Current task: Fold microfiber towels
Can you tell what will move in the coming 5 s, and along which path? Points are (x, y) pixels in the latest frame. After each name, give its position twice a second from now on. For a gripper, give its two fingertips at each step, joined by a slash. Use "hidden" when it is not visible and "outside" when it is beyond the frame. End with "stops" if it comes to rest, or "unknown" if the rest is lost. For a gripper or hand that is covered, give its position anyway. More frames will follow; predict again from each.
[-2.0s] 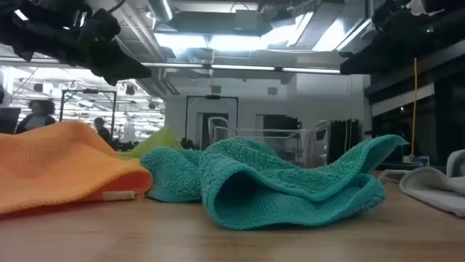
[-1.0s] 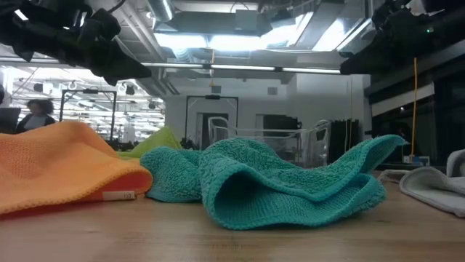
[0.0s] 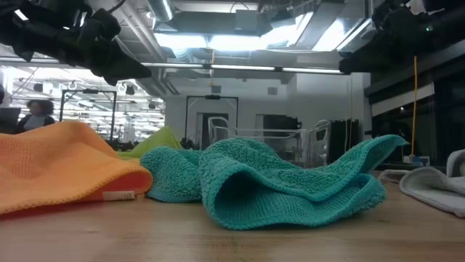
teal microfiber towel: (270, 182) (270, 182) (270, 182) (270, 182) (270, 182) (270, 182) (270, 182) (270, 182) (270, 181) (268, 180) (273, 156)
robot's right gripper: (340, 61)/(340, 66) (340, 59)/(339, 64) (346, 63)/(343, 69) (385, 72)/(377, 86) (373, 74)/(357, 88) (374, 44)/(351, 56) (464, 79)/(410, 90) (421, 139)/(376, 136) (378, 160)/(345, 152) (356, 151)/(340, 147) (302, 71)/(301, 71)

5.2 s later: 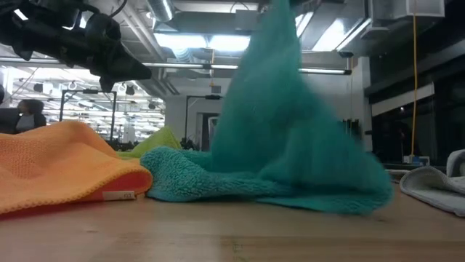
teal microfiber towel: (276, 142) (251, 87) (235, 60) (235, 61) (218, 56) (243, 55) (269, 68) (222, 82) (227, 84) (233, 86) (237, 92)
robot's left gripper: (152, 77)/(152, 74) outside outside outside (249, 19)/(252, 19) outside outside outside outside outside outside

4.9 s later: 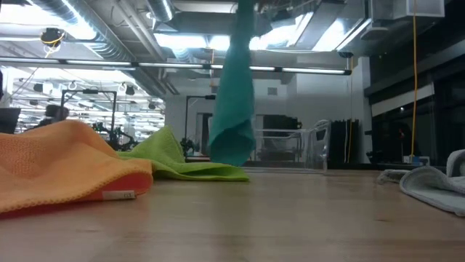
teal microfiber towel: (234, 93) (250, 87) (241, 90) (237, 90) (229, 81) (220, 65) (211, 49) (322, 88) (300, 118) (252, 60) (238, 36)
robot's left gripper: outside outside outside outside outside (220, 8)/(234, 13) (203, 14)/(215, 25) (215, 2)/(227, 10) outside (253, 53)/(263, 59) (218, 31)/(229, 47)
robot's right gripper: outside outside outside outside outside outside outside outside (276, 13)/(276, 13) outside outside

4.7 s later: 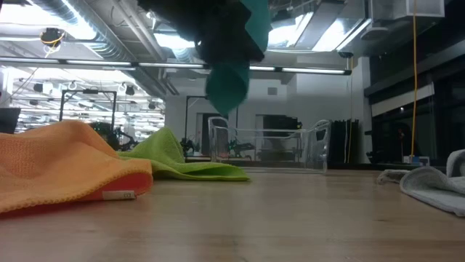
teal microfiber towel: (238, 38) (238, 34) (244, 30) (234, 15) hidden hidden (340, 95) (323, 97) (302, 99) (285, 101) (272, 103)
robot's left gripper: (251, 46)/(262, 56) (218, 30)/(229, 46) (231, 24)/(243, 38) outside outside outside outside outside outside outside outside

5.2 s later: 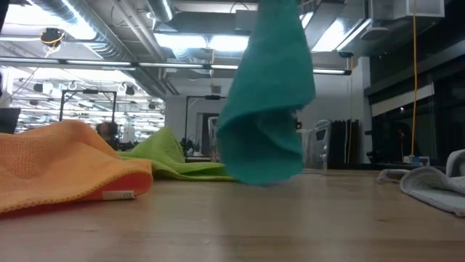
teal microfiber towel: (267, 103) (271, 93) (286, 102) (304, 116) (308, 122) (292, 115) (289, 114) (290, 114) (290, 113) (286, 107) (280, 98)
robot's left gripper: outside outside outside outside (255, 2)/(260, 3) outside outside outside (272, 3)/(287, 1) (257, 6)/(270, 8) (254, 22)/(266, 24)
robot's right gripper: outside outside outside (302, 10)/(302, 10) (308, 29)/(308, 29) outside outside outside outside outside outside

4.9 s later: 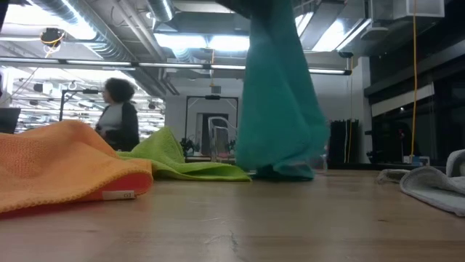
teal microfiber towel: (280, 102) (283, 73) (285, 44) (286, 45) (294, 55) (287, 60) (284, 66) (282, 72) (285, 76) (282, 76) (264, 71)
robot's left gripper: (254, 19)/(266, 21) (254, 24)/(267, 26) (254, 25)/(266, 27) (253, 26)/(264, 29) (245, 45)/(255, 48) (236, 42)/(246, 45) (233, 44)/(241, 47) (229, 41)/(237, 44) (215, 40)/(218, 45) (200, 45)/(200, 45) outside

